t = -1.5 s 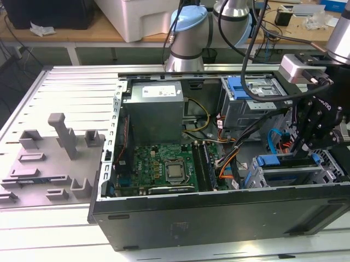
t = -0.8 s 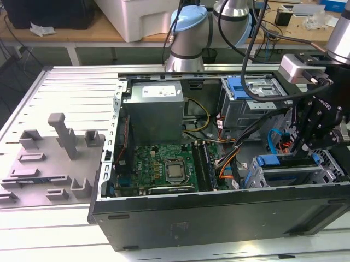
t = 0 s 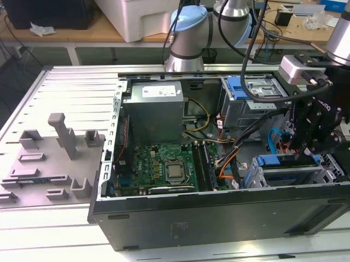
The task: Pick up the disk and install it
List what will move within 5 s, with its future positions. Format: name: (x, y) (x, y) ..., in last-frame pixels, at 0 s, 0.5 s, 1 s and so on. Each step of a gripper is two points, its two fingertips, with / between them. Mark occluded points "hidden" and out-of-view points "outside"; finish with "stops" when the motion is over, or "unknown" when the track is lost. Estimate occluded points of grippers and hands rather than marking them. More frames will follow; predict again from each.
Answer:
gripper: (297, 149)/(300, 154) (295, 146)/(303, 156) (296, 146)/(303, 156) (297, 144)/(304, 155) (301, 138)/(309, 148) (301, 134)/(309, 145) (301, 131)/(309, 142) (303, 126)/(311, 136) stops

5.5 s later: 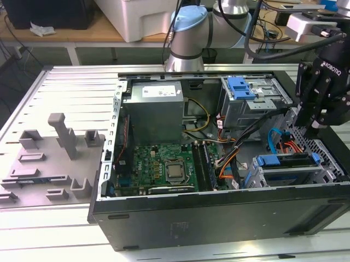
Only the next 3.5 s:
gripper: (301, 123)/(309, 133) (296, 123)/(304, 132) (292, 121)/(299, 130) (289, 121)/(296, 130) (287, 122)/(294, 131) (285, 123)/(292, 132) stops

